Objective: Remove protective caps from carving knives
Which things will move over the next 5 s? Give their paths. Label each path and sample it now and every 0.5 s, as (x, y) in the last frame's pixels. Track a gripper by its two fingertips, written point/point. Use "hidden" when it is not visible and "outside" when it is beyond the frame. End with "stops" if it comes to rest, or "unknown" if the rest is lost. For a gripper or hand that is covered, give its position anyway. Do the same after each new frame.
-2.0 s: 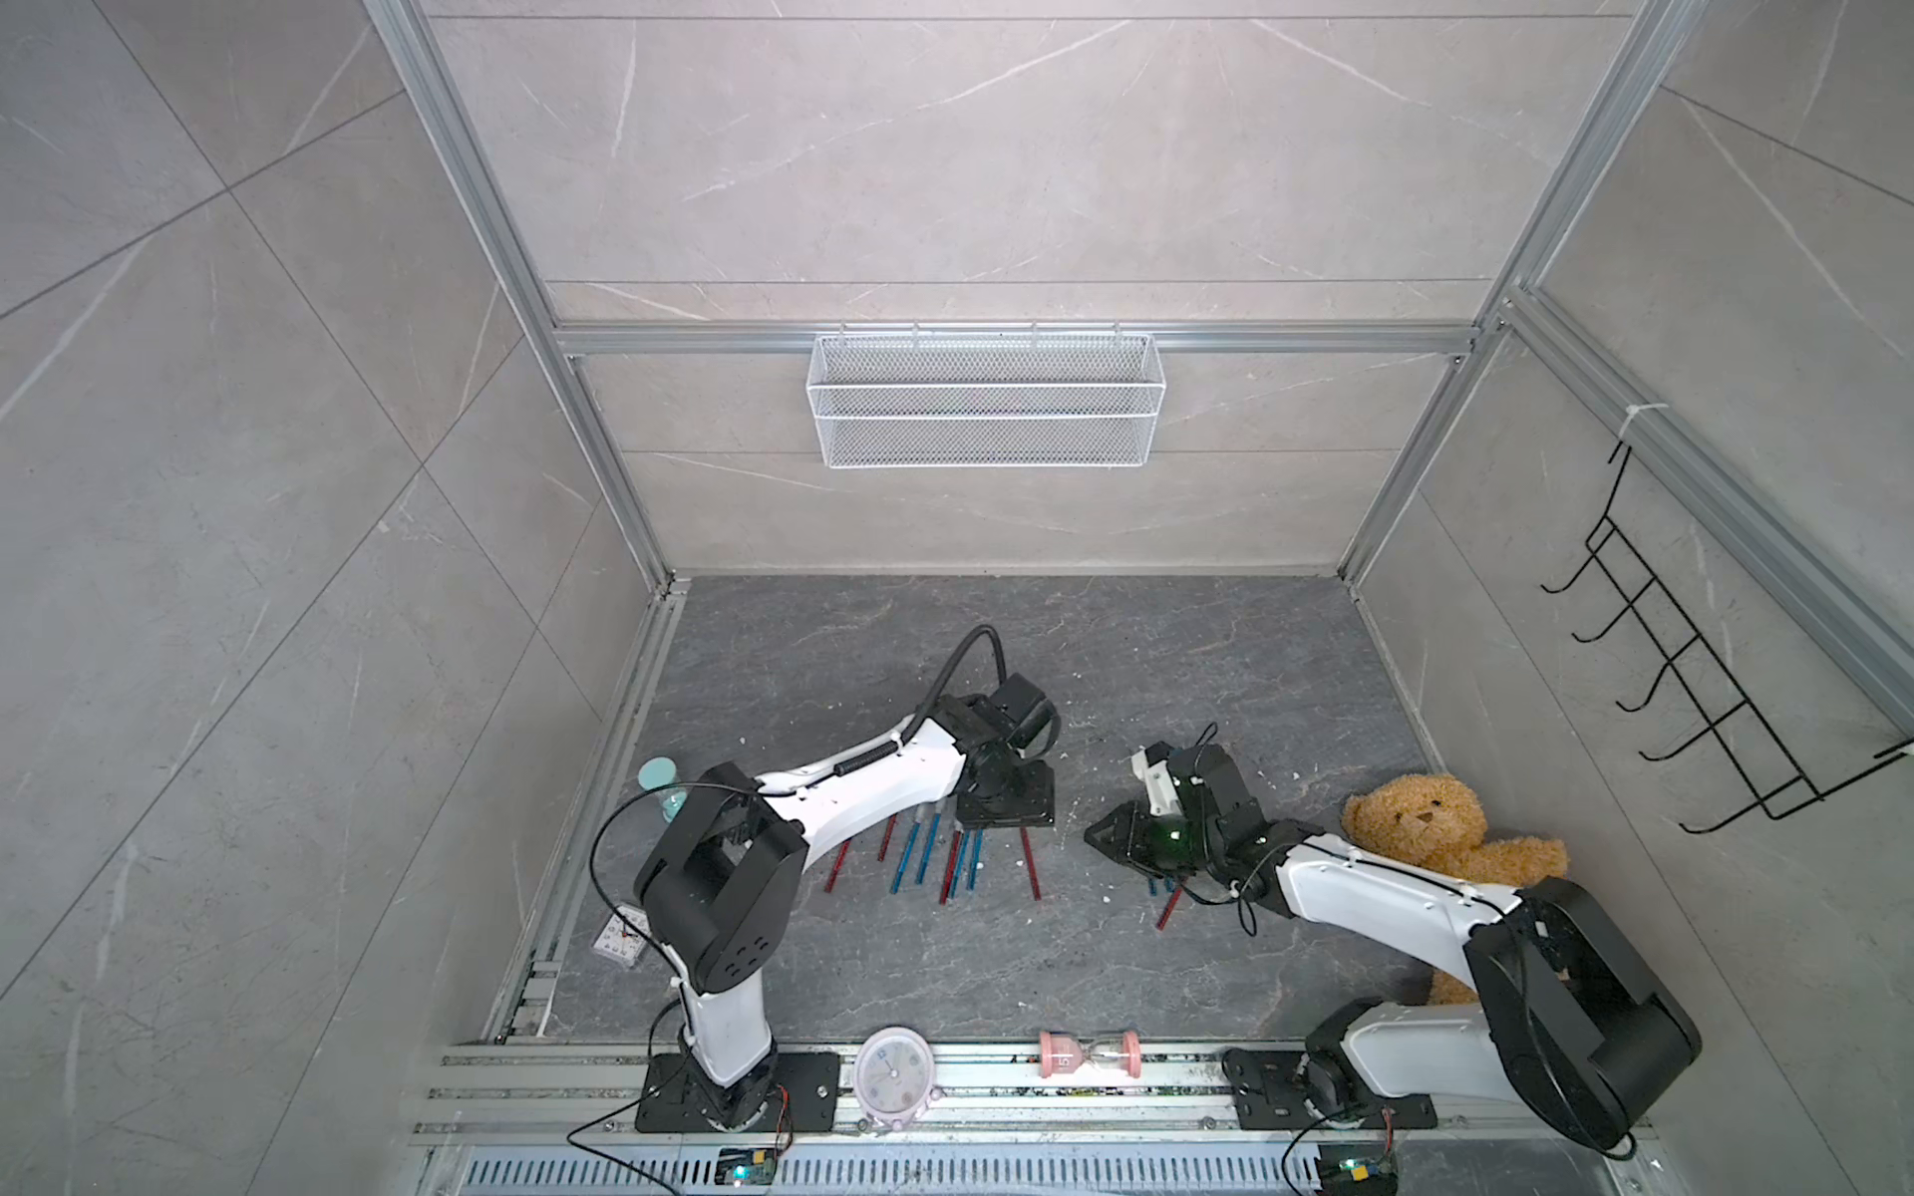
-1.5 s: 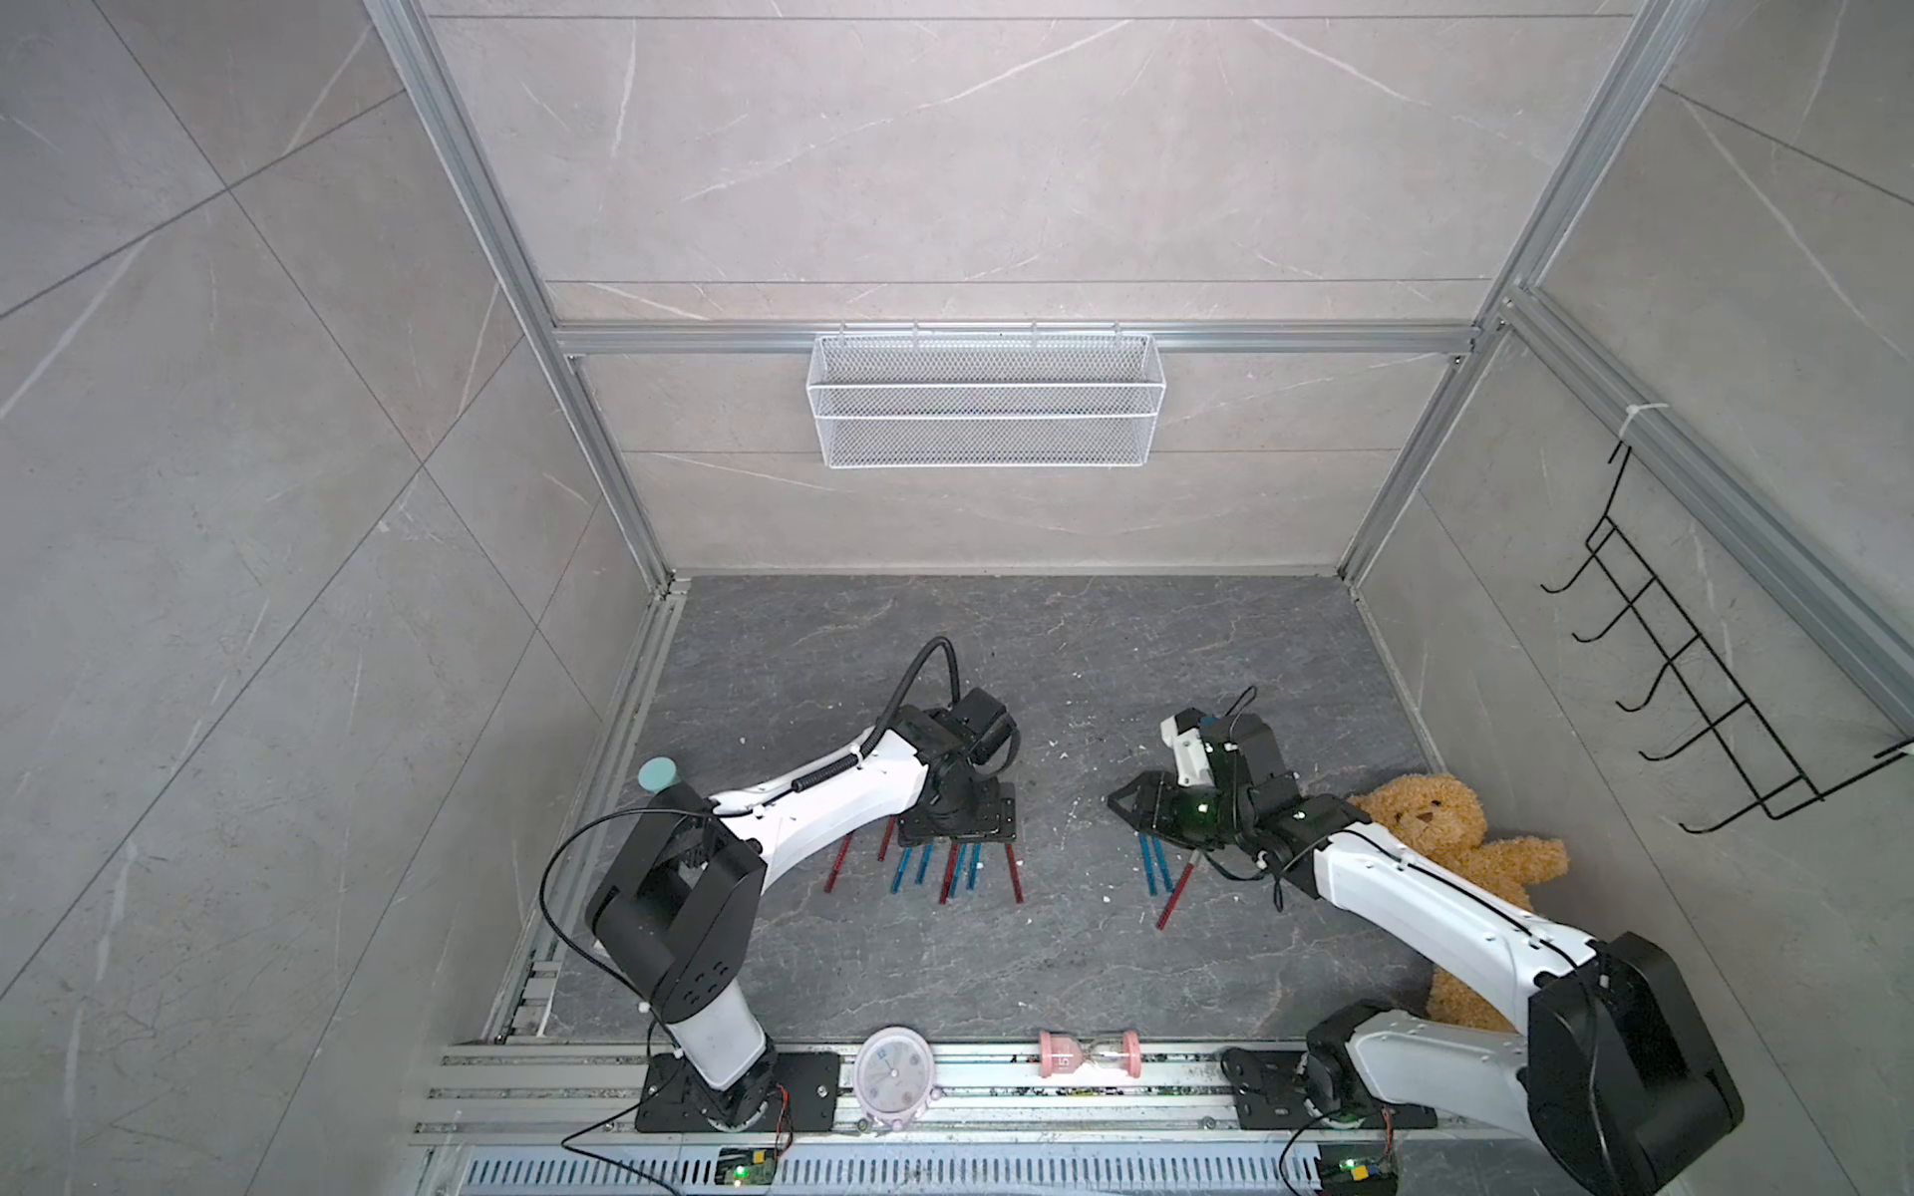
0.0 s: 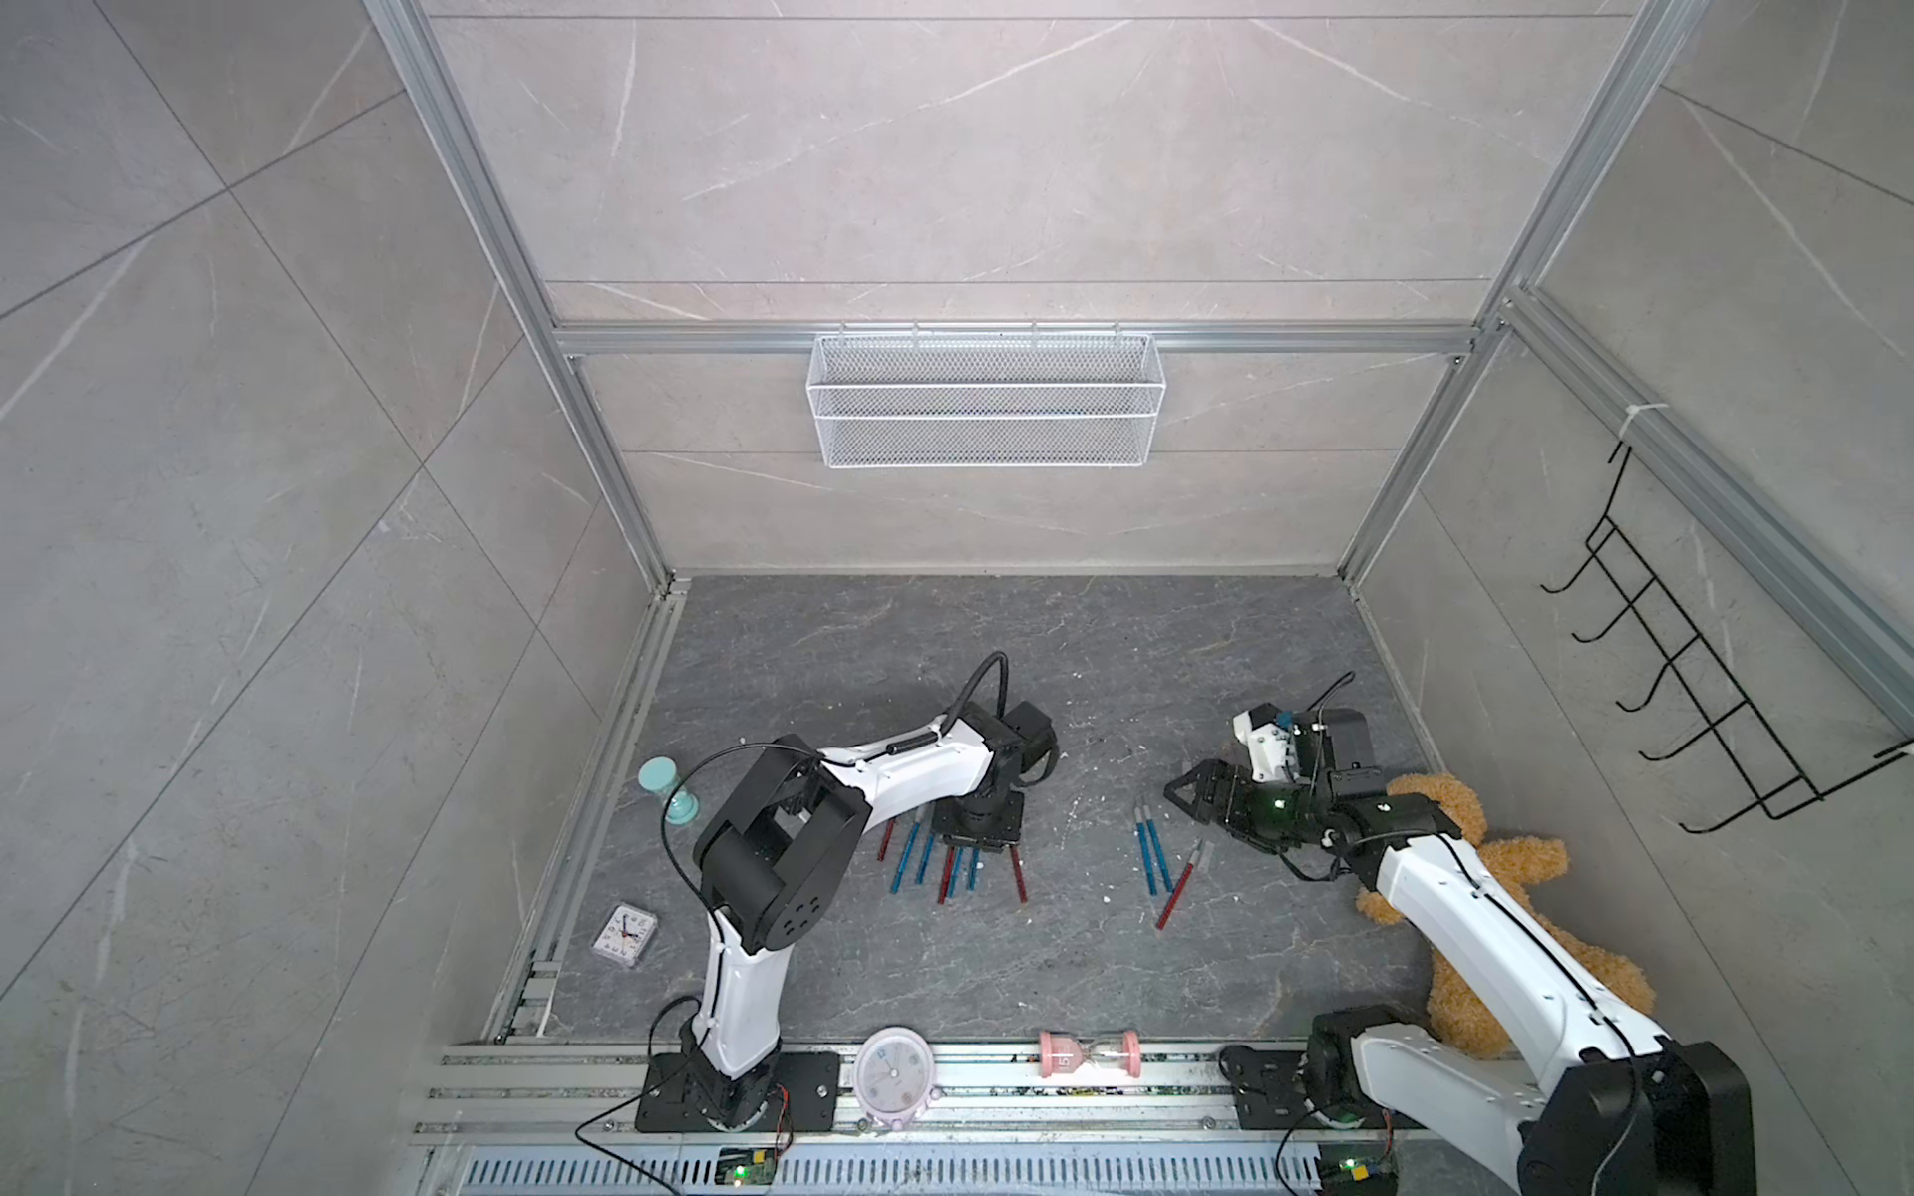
blue carving knife: (975, 852) (978, 852) (981, 852) (1003, 844) (1044, 828) (1092, 831) stops
left gripper: (966, 843)/(993, 843) (972, 843)/(991, 843) (978, 843)/(990, 843) (999, 835)/(1011, 835) (1038, 819)/(1050, 819) (1086, 822)/(1097, 822) stops
right gripper: (1163, 783)/(1172, 801) (1163, 783)/(1172, 801) (1163, 783)/(1172, 801) (1154, 779)/(1162, 796) (1130, 765)/(1137, 780) (1097, 750)/(1104, 768) stops

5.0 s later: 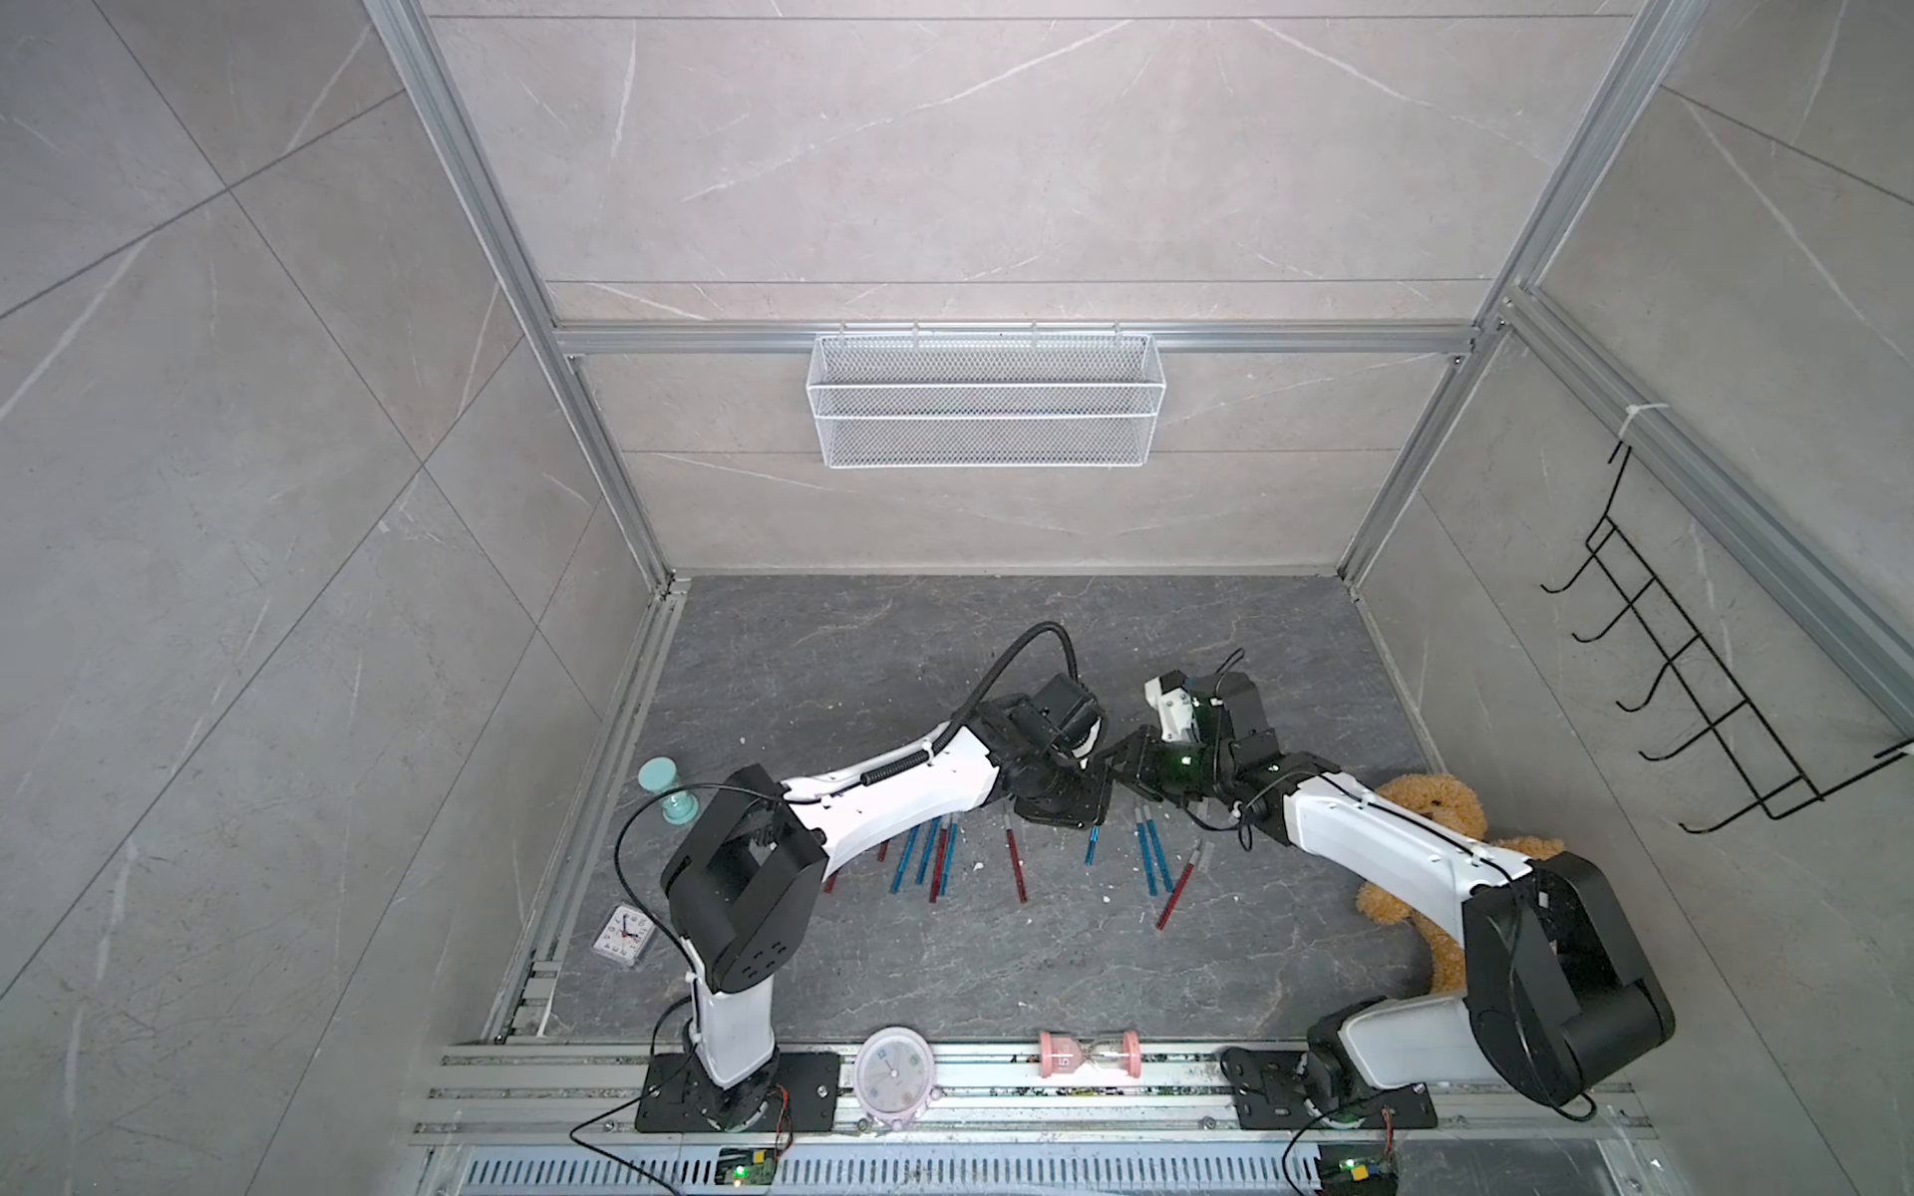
blue carving knife: (1095, 828) (1097, 839) (1084, 849) (1063, 846) (1023, 838) (1020, 836) (1027, 832) (1073, 839) (1091, 849) (1108, 858) (1119, 861)
left gripper: (1088, 819)/(1101, 819) (1091, 830)/(1103, 830) (1078, 840)/(1089, 840) (1057, 840)/(1069, 840) (1017, 832)/(1028, 832) (1014, 831)/(1026, 831) (1021, 828)/(1033, 828) (1065, 829)/(1078, 829) (1063, 832)/(1085, 834) (1062, 836)/(1093, 839) (1022, 839)/(1054, 841)
right gripper: (1101, 753)/(1104, 762) (1112, 745)/(1115, 754) (1127, 717)/(1129, 726) (1139, 731)/(1142, 740) (1145, 749)/(1148, 758) (1147, 746)/(1153, 758) (1158, 719)/(1166, 735) (1178, 732)/(1185, 750) (1178, 749)/(1186, 767) (1178, 767)/(1187, 785) (1164, 769)/(1173, 787)

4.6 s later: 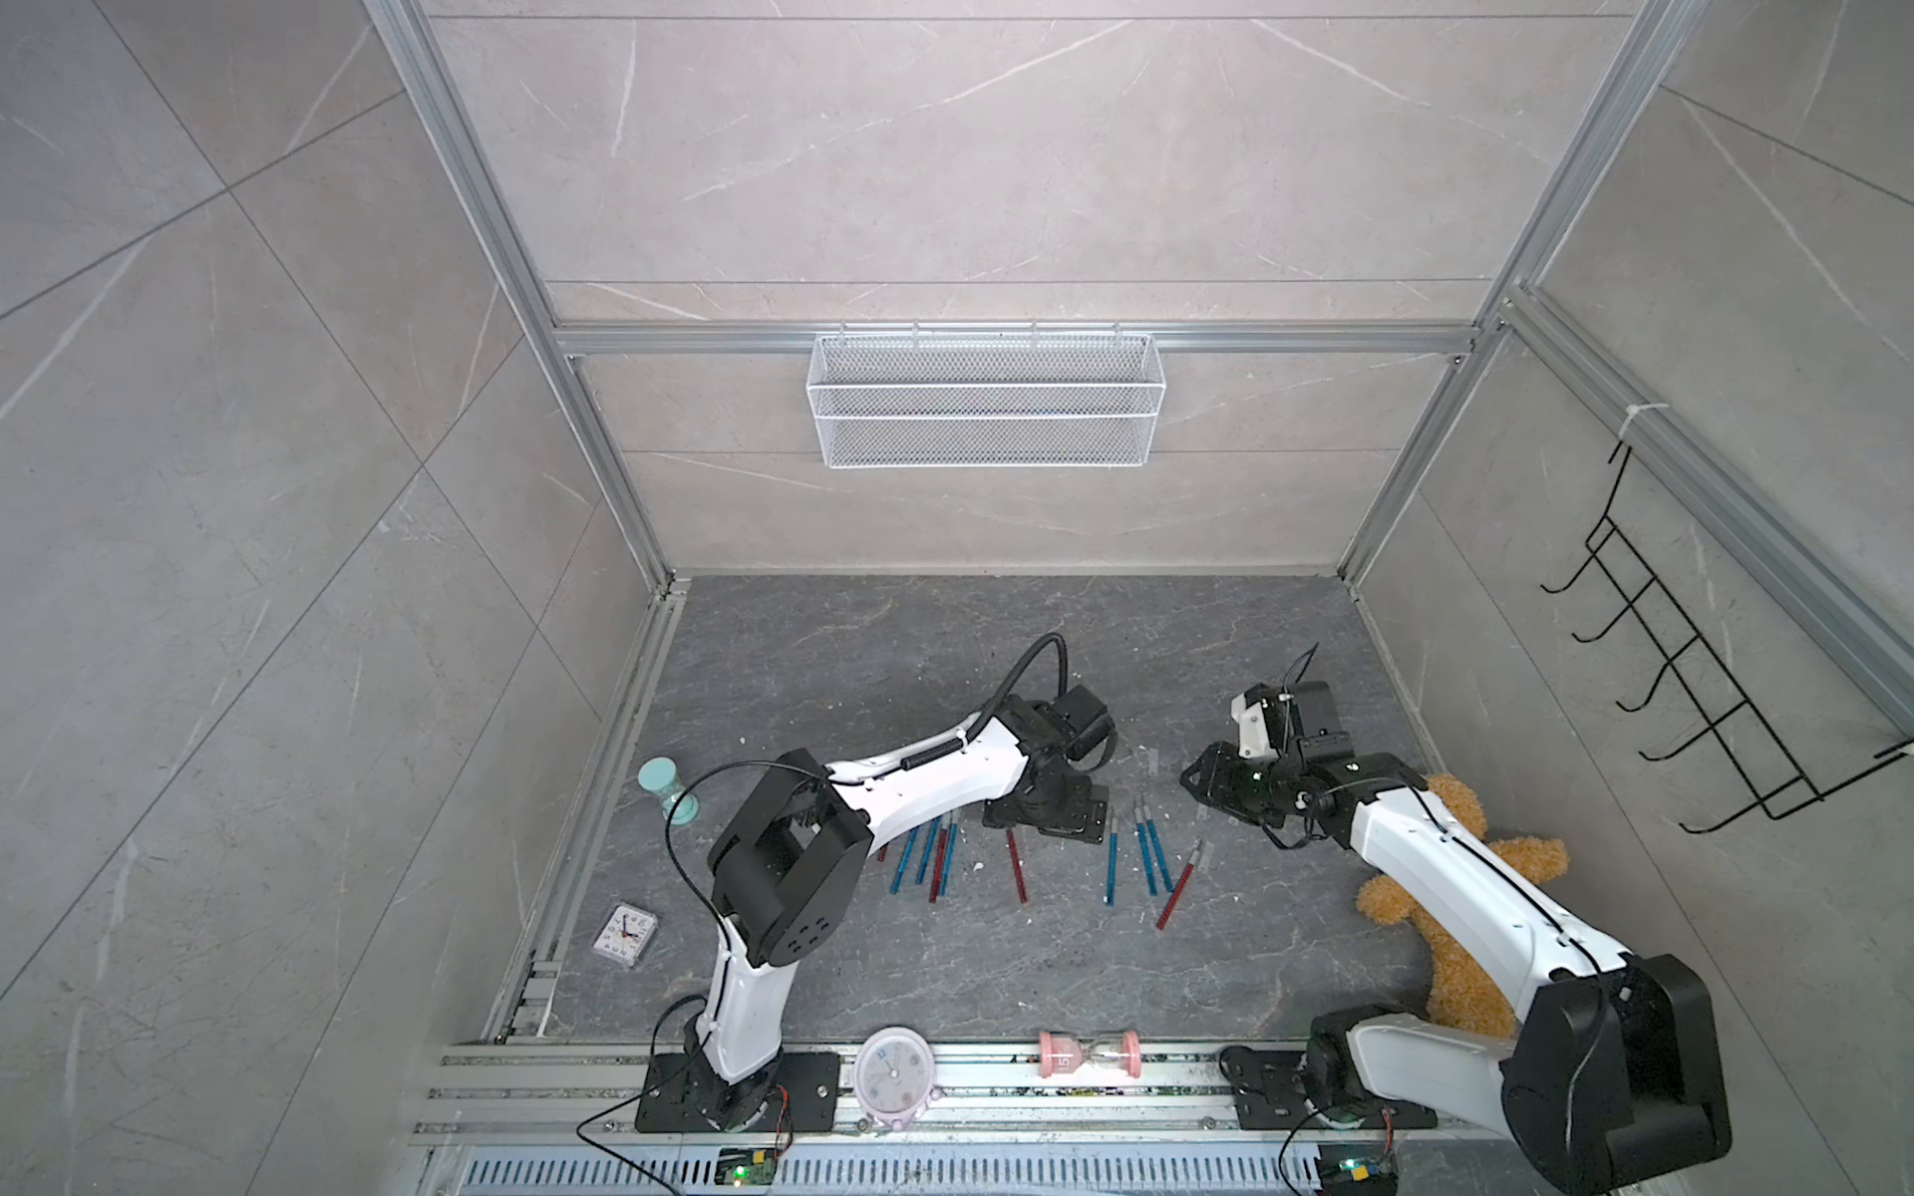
blue carving knife: (948, 855) (948, 855) (948, 855) (948, 855) (948, 855) (948, 855) (948, 855) (959, 856) (988, 857) (1022, 853) (1060, 845)
left gripper: (1062, 837)/(1095, 840) (1008, 840)/(1039, 842) (954, 843)/(984, 843) (945, 837)/(971, 837) (945, 837)/(969, 837) (945, 838)/(968, 838) (945, 843)/(961, 843) (956, 846)/(968, 846) (985, 844)/(997, 844) (1018, 838)/(1030, 838) (1055, 830)/(1067, 830)
right gripper: (1178, 771)/(1187, 789) (1159, 768)/(1168, 786) (1139, 765)/(1148, 783) (1139, 765)/(1148, 783) (1139, 765)/(1148, 783) (1139, 765)/(1148, 783) (1139, 765)/(1148, 783) (1139, 765)/(1148, 783) (1139, 765)/(1148, 783) (1126, 764)/(1134, 782) (1102, 761)/(1109, 779)

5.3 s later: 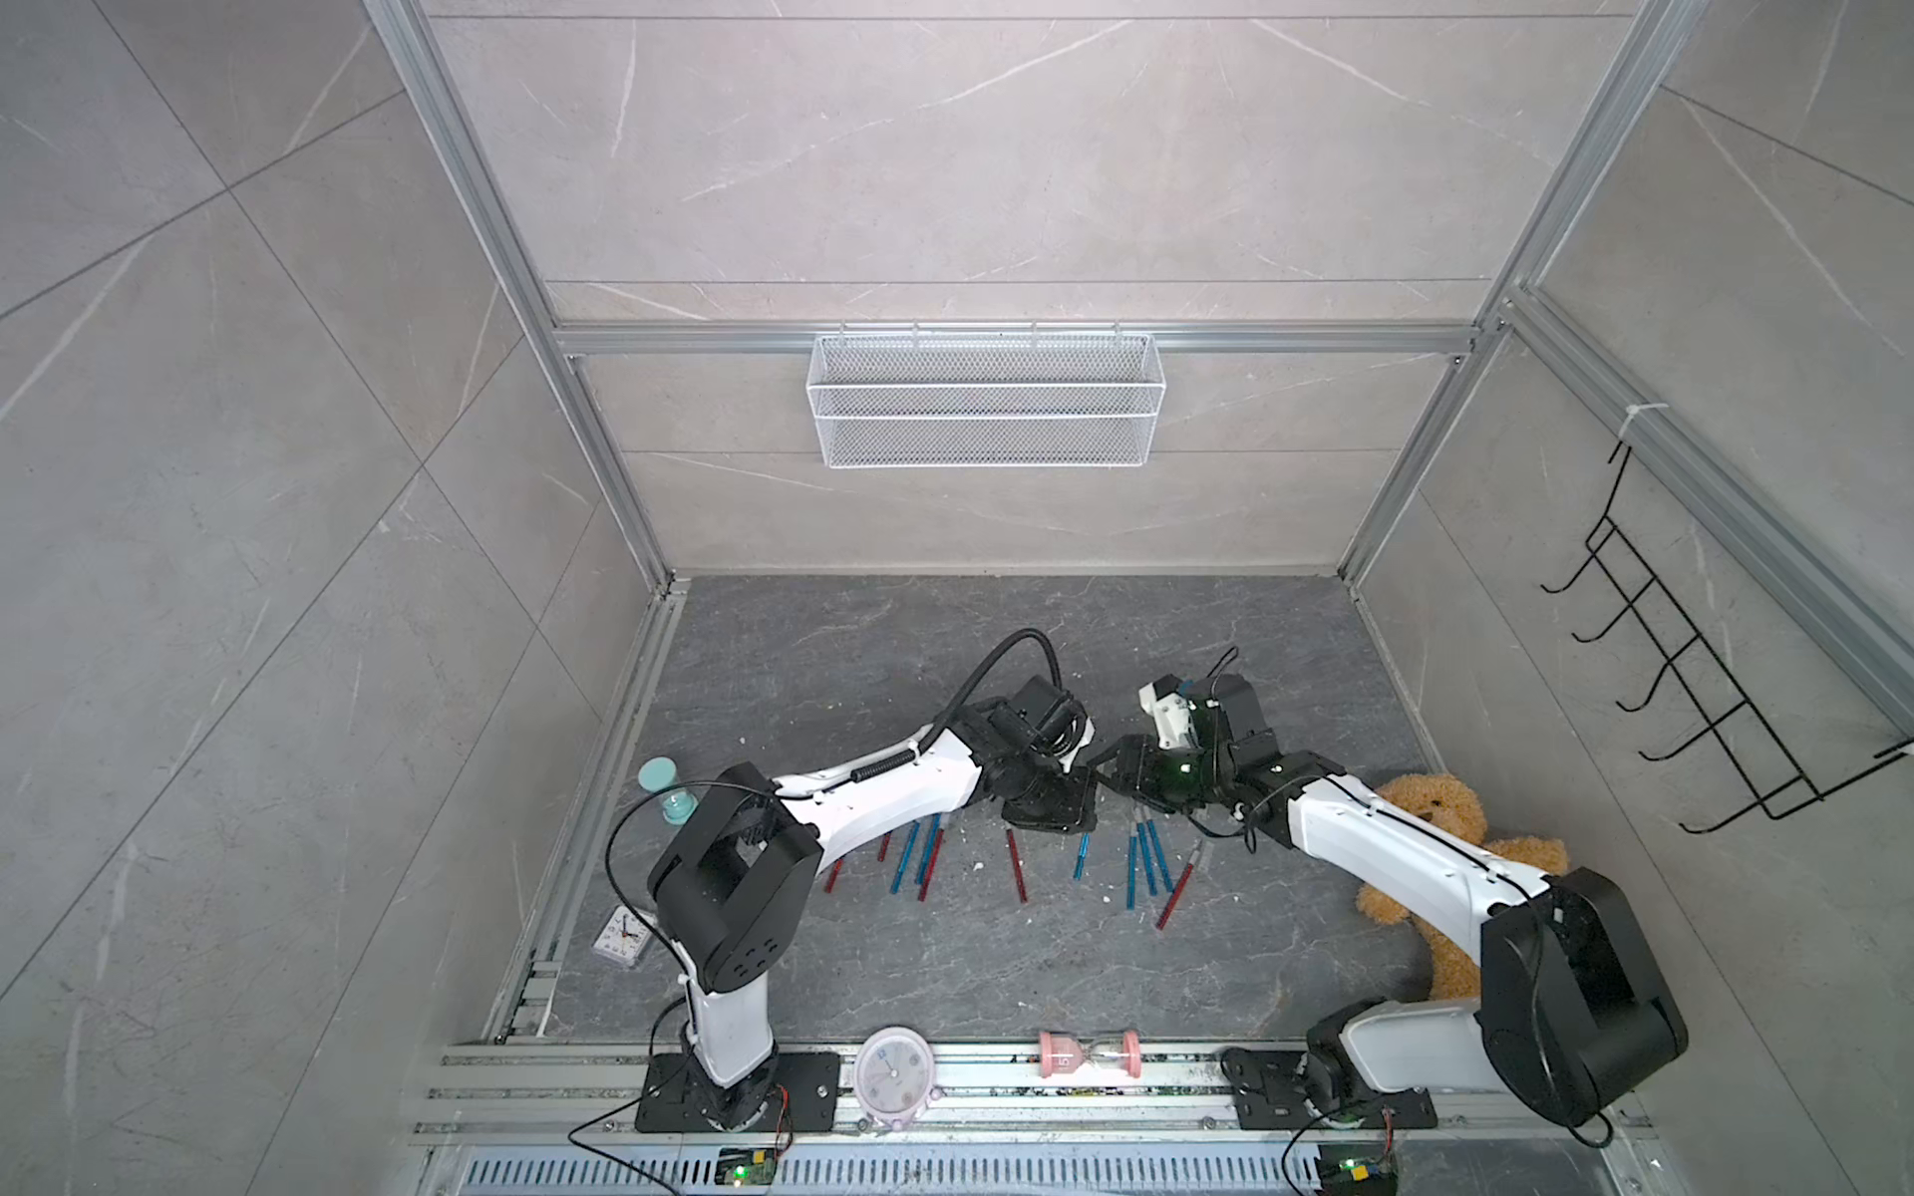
blue carving knife: (1083, 840) (1085, 840) (1086, 841) (1088, 846) (1080, 860) (1043, 851) (1025, 847) (1023, 846) (1039, 846) (1059, 853) (1061, 858)
left gripper: (1077, 825)/(1088, 825) (1079, 825)/(1091, 825) (1080, 826)/(1092, 826) (1082, 831)/(1094, 831) (1077, 845)/(1089, 845) (1037, 836)/(1049, 836) (1019, 834)/(1031, 834) (1017, 834)/(1029, 834) (1036, 834)/(1048, 834) (1055, 838)/(1070, 838) (1054, 839)/(1080, 841)
right gripper: (1088, 759)/(1095, 777) (1088, 766)/(1092, 777) (1089, 766)/(1092, 775) (1091, 754)/(1094, 763) (1108, 726)/(1111, 735) (1114, 748)/(1117, 757) (1118, 756)/(1121, 765) (1119, 754)/(1126, 765) (1124, 731)/(1130, 746) (1159, 729)/(1168, 747) (1167, 757)/(1176, 775)

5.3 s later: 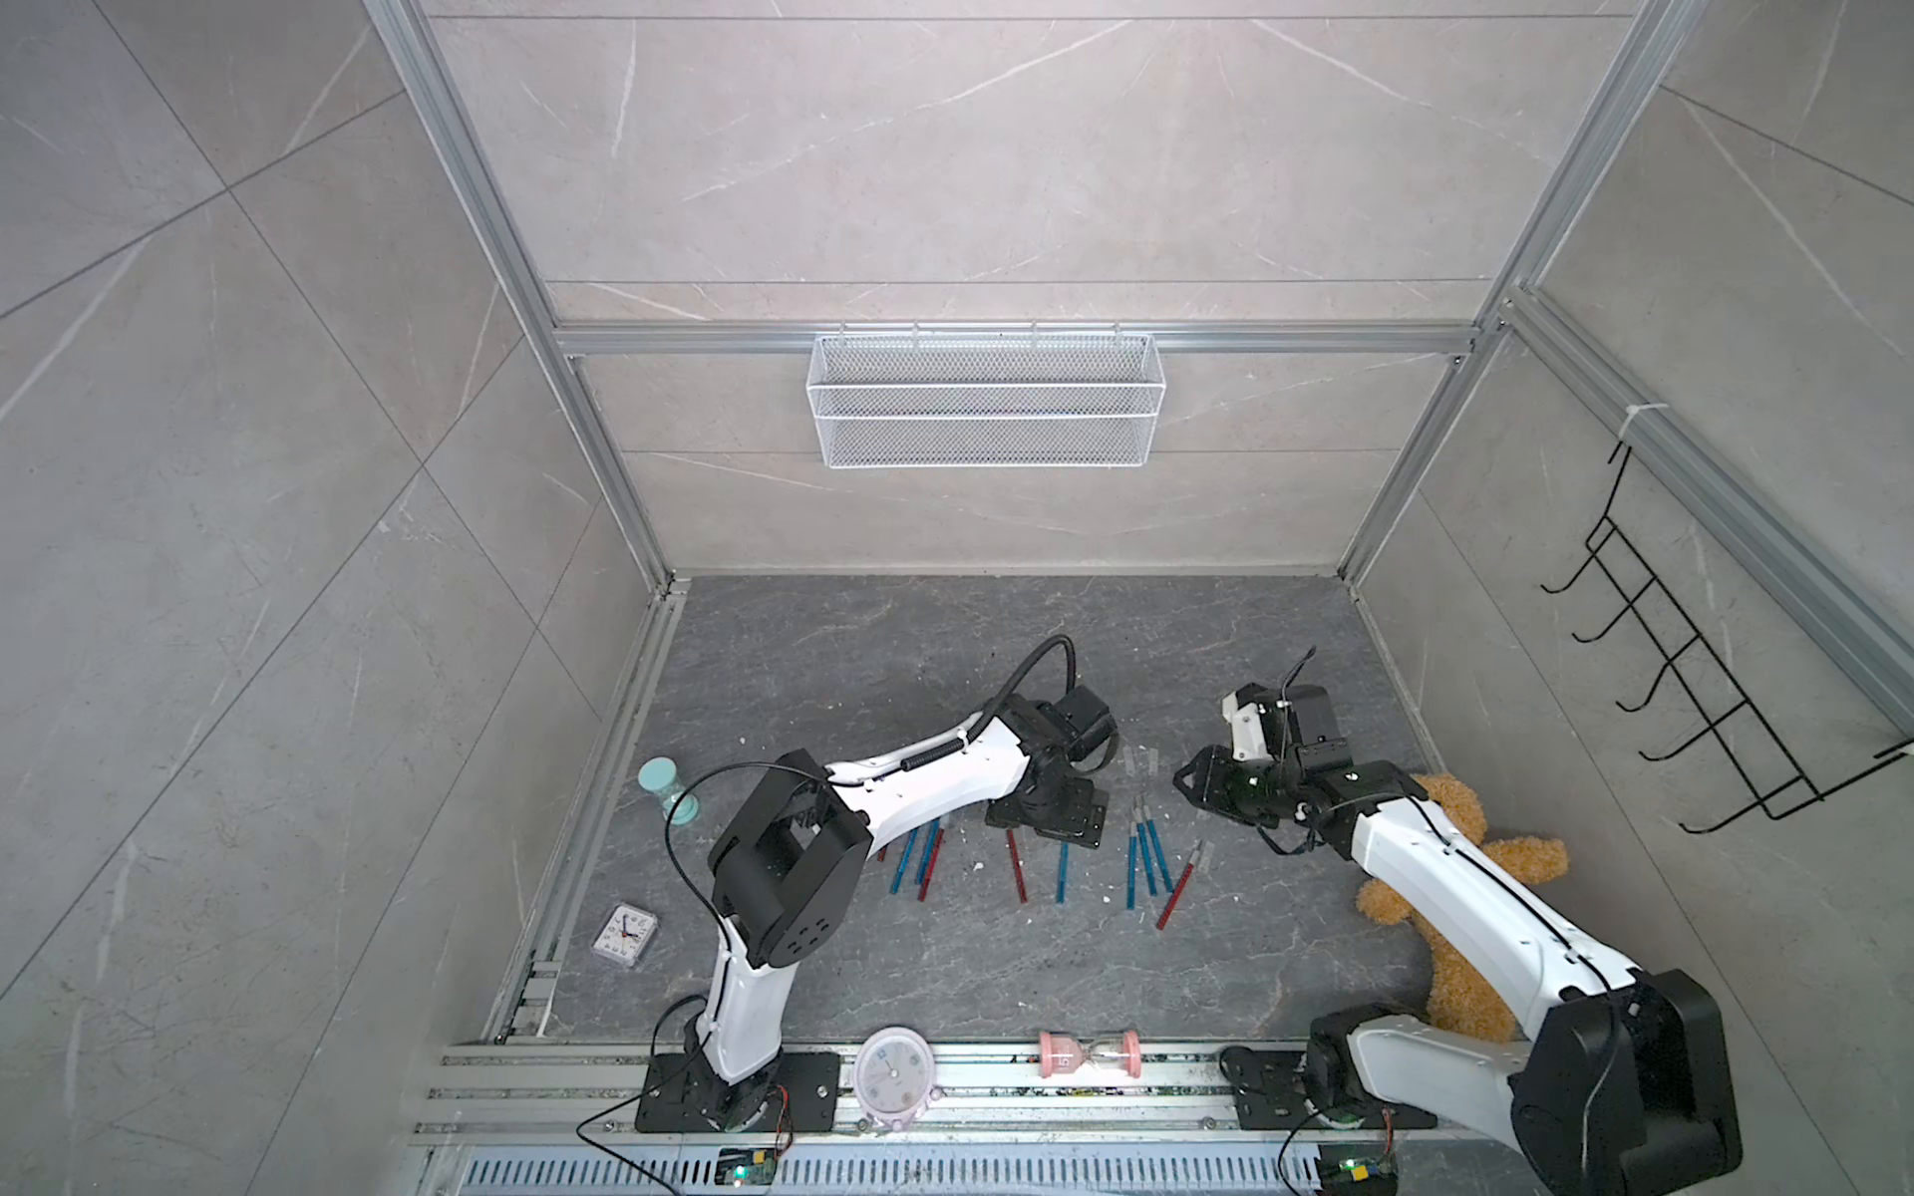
red carving knife: (930, 861) (930, 861) (930, 861) (930, 861) (930, 861) (930, 861) (930, 861) (936, 861) (941, 863) (952, 864) (972, 864)
left gripper: (1053, 840)/(1086, 843) (1018, 838)/(1051, 841) (975, 834)/(1008, 837) (941, 839)/(971, 842) (931, 847)/(956, 848) (930, 849)/(951, 849) (930, 849)/(948, 849) (933, 846)/(945, 846) (938, 846)/(950, 846) (947, 846)/(959, 846) (966, 845)/(978, 845)
right gripper: (1172, 774)/(1181, 792) (1160, 770)/(1169, 788) (1145, 765)/(1154, 783) (1126, 765)/(1135, 783) stops

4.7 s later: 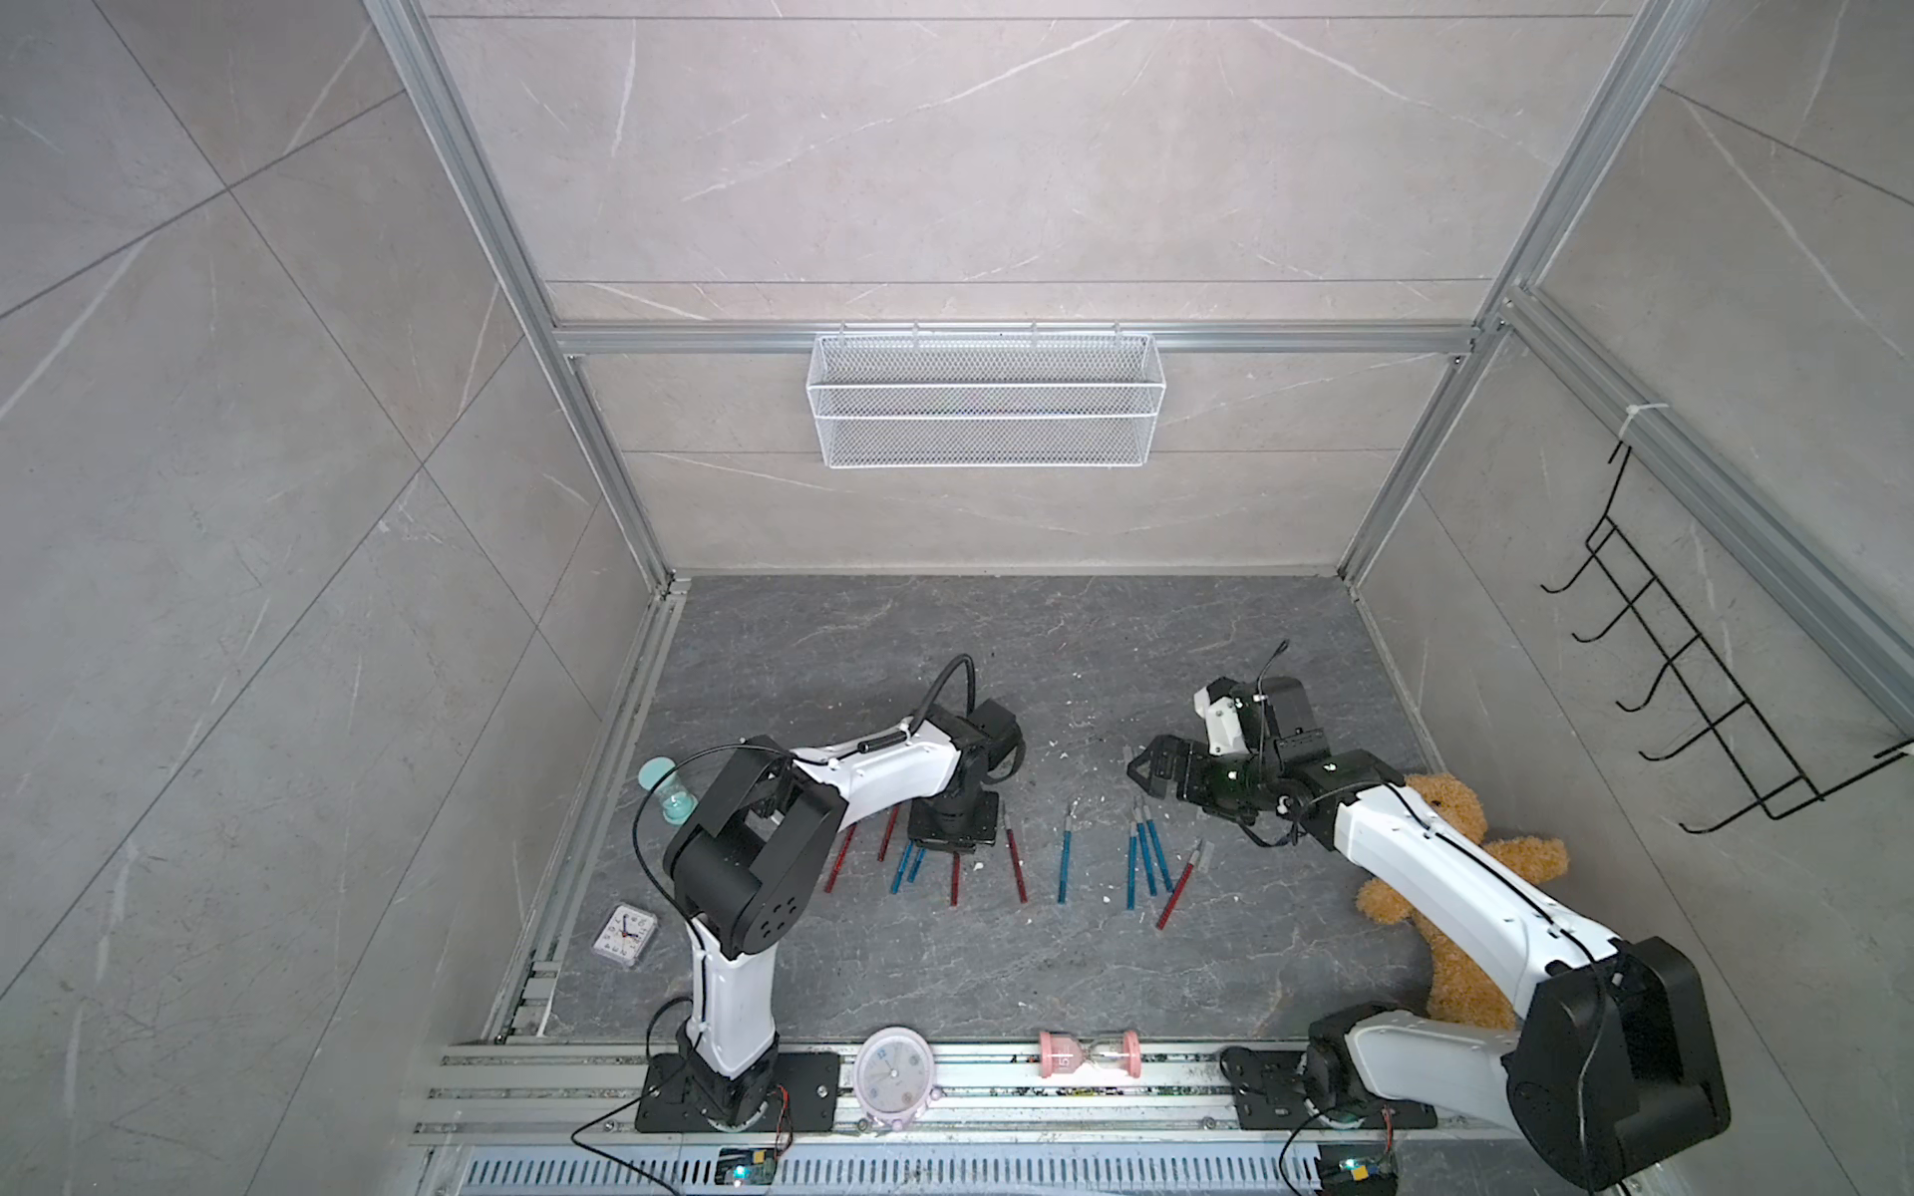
red carving knife: (957, 864) (983, 864) (1007, 857) (1031, 850) (1054, 847) stops
left gripper: (951, 846)/(963, 846) (977, 844)/(989, 844) (1001, 838)/(1013, 838) (1025, 831)/(1037, 831) (1048, 827)/(1060, 827) stops
right gripper: (1124, 765)/(1133, 783) (1124, 765)/(1133, 783) (1114, 765)/(1123, 783) (1094, 770)/(1102, 787) (1074, 778)/(1081, 793) (1071, 780)/(1077, 795) (1071, 783)/(1074, 792) (1071, 783)/(1074, 792) (1067, 765)/(1070, 774) (1065, 753)/(1068, 762) (1083, 739)/(1086, 747)

